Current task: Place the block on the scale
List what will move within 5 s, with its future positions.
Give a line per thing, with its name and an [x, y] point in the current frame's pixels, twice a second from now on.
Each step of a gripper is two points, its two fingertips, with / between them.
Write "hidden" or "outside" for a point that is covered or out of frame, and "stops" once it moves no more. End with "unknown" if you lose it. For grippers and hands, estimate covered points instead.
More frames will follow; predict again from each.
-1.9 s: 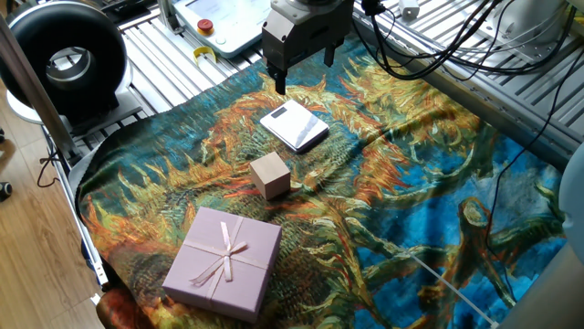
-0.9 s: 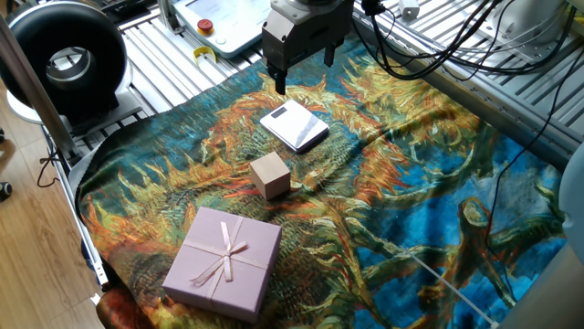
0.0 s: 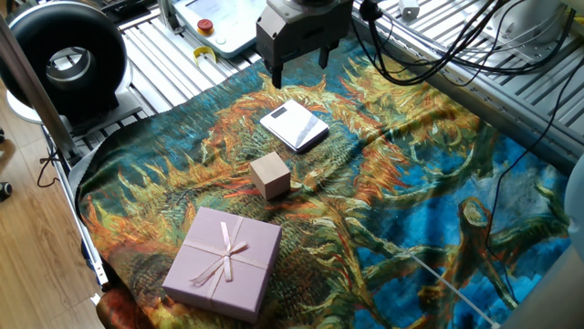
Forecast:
gripper: [300, 74]/[303, 73] [303, 72]/[306, 70] [304, 70]/[307, 68] [298, 73]/[301, 71] [290, 76]/[294, 74] [273, 80]/[293, 71] [249, 91]/[279, 77] [240, 105]/[272, 91] [236, 117]/[278, 98] stops

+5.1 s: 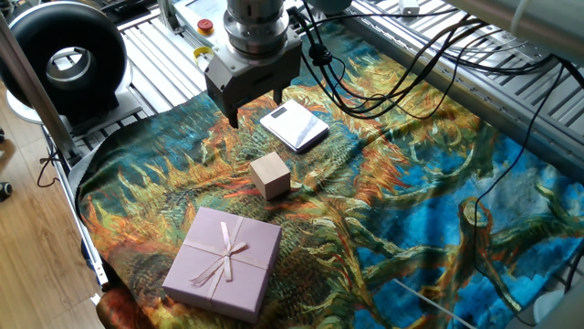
gripper: [236, 122]/[278, 101] [237, 122]/[278, 101] [237, 122]/[278, 101] [241, 125]/[282, 103] [242, 135]/[282, 112] [238, 139]/[278, 117] [242, 139]/[282, 116] [232, 149]/[280, 121] [232, 153]/[274, 136] [237, 156]/[280, 144] [235, 168]/[286, 147]

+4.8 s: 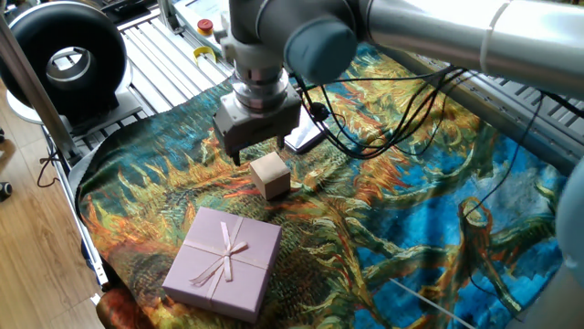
wooden block: [270, 175] [270, 175] [270, 175] [270, 175] [270, 175] [270, 175] [271, 176] [273, 176] [276, 172] [279, 169] [280, 167]
gripper: [239, 161]/[281, 146] [238, 170]/[287, 149] [245, 175]/[293, 153] [245, 179]/[293, 157] [253, 176]/[281, 163] [250, 175]/[279, 164] [249, 175]/[278, 164] [267, 170]/[270, 169] [274, 171]/[277, 170] [277, 167]/[280, 166] [277, 156]/[281, 155]

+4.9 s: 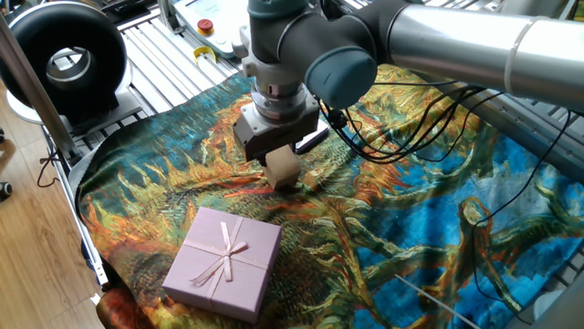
gripper: [277, 157]/[280, 156] [275, 153]/[279, 152] [272, 153]/[276, 151] [252, 160]/[280, 149] [253, 164]/[280, 151] [258, 171]/[284, 157] [261, 174]/[289, 162] [257, 171]/[285, 159] [260, 170]/[279, 162] [271, 168]/[274, 166] [270, 166]/[273, 165]

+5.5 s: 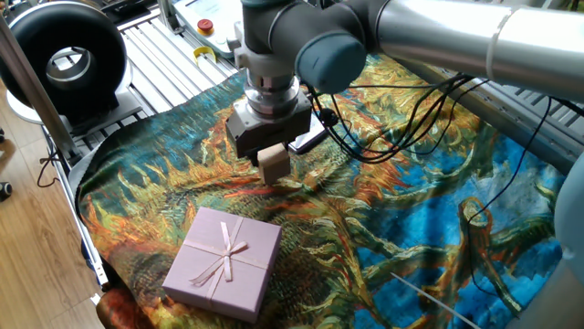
wooden block: [273, 162] [275, 147] [280, 133] [286, 121] [292, 111] [296, 106] [296, 105] [296, 106] [293, 106] [289, 105] [288, 103]
gripper: [270, 158]/[273, 157] [270, 147]/[273, 145] [276, 130]/[279, 129] [283, 116]/[286, 115] [291, 104]/[294, 103] [293, 102]/[296, 101] [292, 102]/[295, 101] [293, 105]/[296, 104] [293, 104]/[296, 103] [286, 102]/[289, 102] [286, 100]/[289, 100]

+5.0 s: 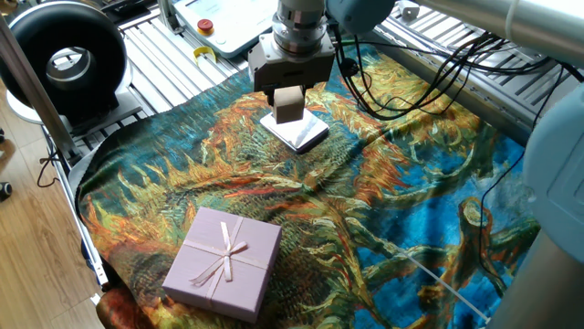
wooden block: [288, 103] [294, 96] [296, 90] [298, 88] [298, 91] [296, 96] [296, 99] [297, 102] [295, 105] stops
gripper: [286, 100]/[289, 99] [291, 94]/[294, 93] [293, 86]/[296, 85] [296, 84]/[299, 83] [293, 87]/[296, 86] [290, 94]/[293, 92] [292, 97]/[294, 96] [291, 100]/[294, 98] [290, 103]/[292, 102] stops

